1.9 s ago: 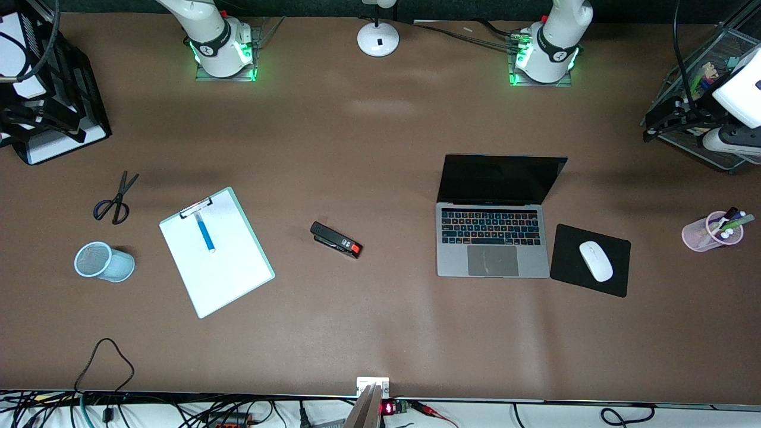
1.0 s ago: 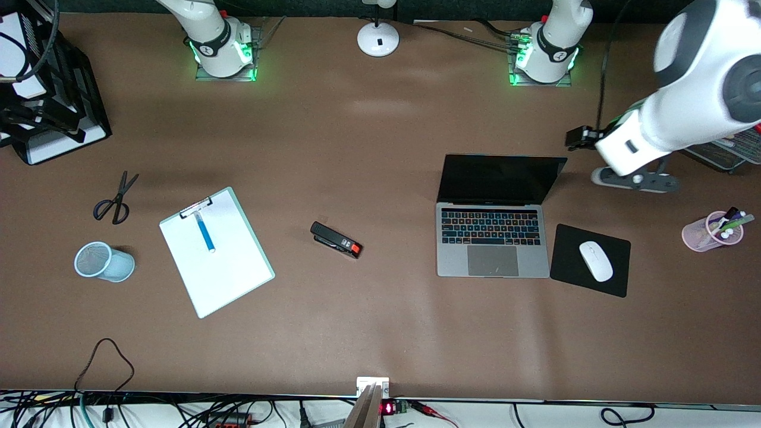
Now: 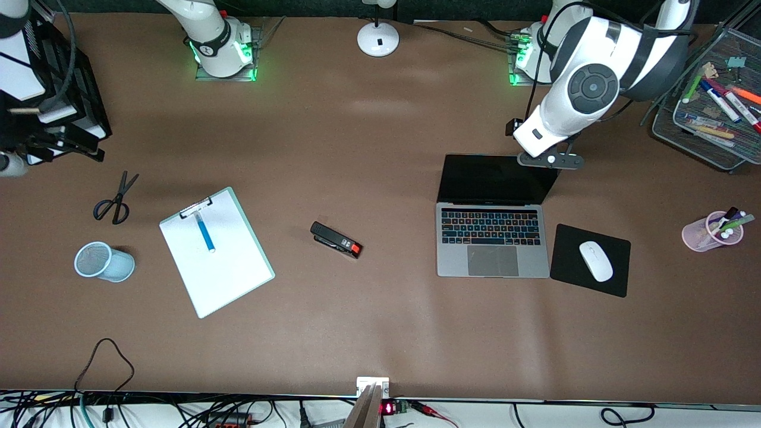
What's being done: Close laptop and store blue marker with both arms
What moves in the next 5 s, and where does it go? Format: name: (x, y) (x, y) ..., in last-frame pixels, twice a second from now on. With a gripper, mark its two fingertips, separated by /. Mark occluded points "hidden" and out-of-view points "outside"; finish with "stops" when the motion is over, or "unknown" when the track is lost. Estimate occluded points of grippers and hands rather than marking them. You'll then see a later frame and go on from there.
silver laptop: (496, 215) (496, 215) (496, 216) (495, 224) (492, 238) stops
robot's left gripper: (516, 135)/(553, 138) (508, 137)/(543, 138) (493, 151)/(528, 151) (488, 173)/(522, 174) (496, 218)/(530, 217) (495, 235)/(528, 235) (490, 259)/(521, 259) (495, 273)/(527, 274) (524, 276)/(560, 276) (571, 249)/(614, 245) (602, 229)/(648, 219)
robot's right gripper: (53, 158)/(100, 157) (63, 173)/(108, 173) (69, 184)/(113, 184) (80, 194)/(122, 194) (96, 207)/(136, 207) (123, 236)/(160, 230) (155, 249)/(189, 239) (171, 257)/(202, 243) (192, 257)/(218, 242) (191, 256)/(211, 245) (196, 254)/(212, 245)

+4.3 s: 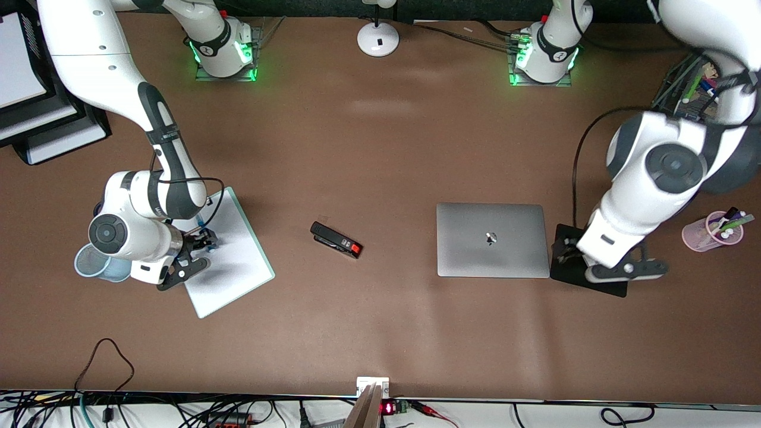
blue marker: (204, 232) (204, 232) (204, 232) (204, 232) (204, 232) (204, 232) (202, 236) (196, 246) (155, 247) (125, 234) (115, 226)
robot's left gripper: (561, 260)/(602, 256) (592, 235)/(638, 228) (627, 202)/(674, 192) (653, 156)/(703, 151) (658, 128)/(709, 126) (649, 120)/(699, 118) (639, 119)/(688, 119) (637, 121)/(686, 122) stops
robot's right gripper: (190, 257)/(212, 244) (194, 255)/(211, 245) (197, 253)/(213, 244) (198, 253)/(213, 244) (200, 252)/(212, 245) (202, 251)/(211, 246) (204, 251)/(209, 248) (200, 264)/(205, 261) (157, 263)/(162, 258) (131, 243)/(134, 236) (129, 222)/(130, 216)

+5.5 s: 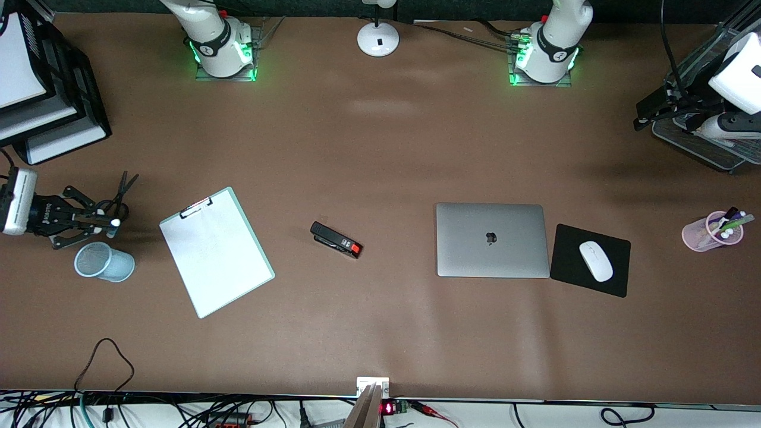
blue marker: (109, 226) (103, 236) (101, 241) (100, 245) (101, 251) (105, 255) (107, 257) stops
robot's right gripper: (117, 228)/(118, 221) (104, 234)/(106, 228) (102, 241)/(103, 235) (100, 244)/(102, 237) (99, 253)/(101, 247) (104, 255)/(106, 249) (107, 254)/(109, 249) (84, 268)/(96, 239) (54, 250)/(68, 211) (54, 240)/(72, 200) (85, 239)/(112, 204)

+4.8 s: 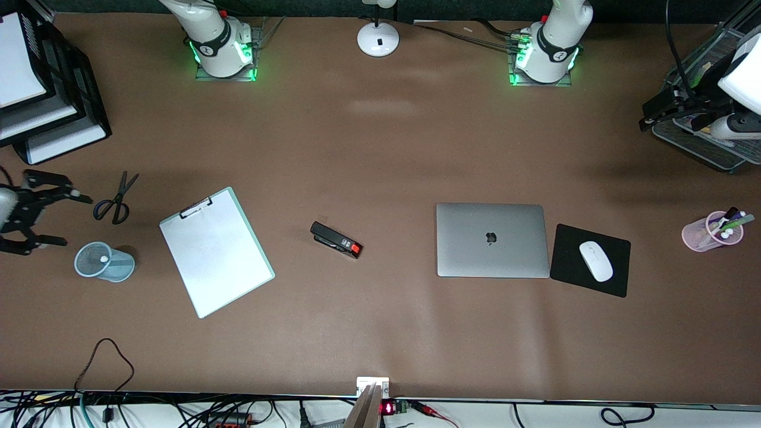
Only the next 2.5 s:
robot's right gripper: (68, 240)/(91, 202) (89, 233)/(122, 207) (94, 201)/(136, 192) (34, 173)/(79, 176) (14, 156)/(63, 160) (24, 137)/(71, 140)

